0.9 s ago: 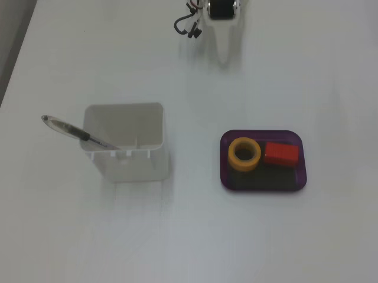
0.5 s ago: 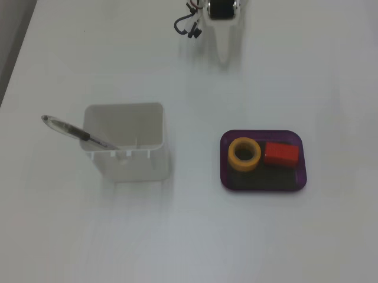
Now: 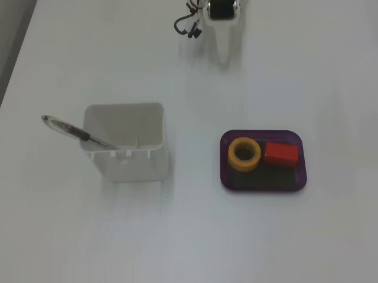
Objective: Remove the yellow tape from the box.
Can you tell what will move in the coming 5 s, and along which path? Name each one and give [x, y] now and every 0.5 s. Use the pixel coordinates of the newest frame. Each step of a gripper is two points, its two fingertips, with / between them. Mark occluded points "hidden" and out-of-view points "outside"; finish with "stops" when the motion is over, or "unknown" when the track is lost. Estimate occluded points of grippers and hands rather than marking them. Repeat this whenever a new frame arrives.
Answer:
yellow tape roll: [245, 154] [245, 154] [245, 154] [245, 154] [245, 154] [245, 154] [250, 151] [248, 157] [246, 164] [246, 164] [242, 161]
gripper: [222, 57]/[222, 57] [222, 57]/[222, 57] [225, 52]/[225, 52] [229, 68]/[229, 69] [250, 119]/[252, 129] [251, 135]/[253, 146] [252, 137]/[252, 137] [258, 125]/[258, 125] [242, 98]/[242, 99] [242, 140]/[243, 143] [244, 150]/[244, 156]

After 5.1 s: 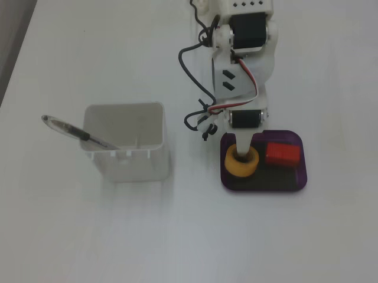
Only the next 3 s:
yellow tape roll: [242, 160] [243, 149] [236, 98] [233, 98] [233, 103] stops
gripper: [244, 149]/[244, 151] [245, 142]/[245, 142] [238, 82]/[238, 82] [233, 90]/[233, 90] [234, 91]/[235, 98] [238, 30]/[239, 26] [228, 58]/[228, 60]

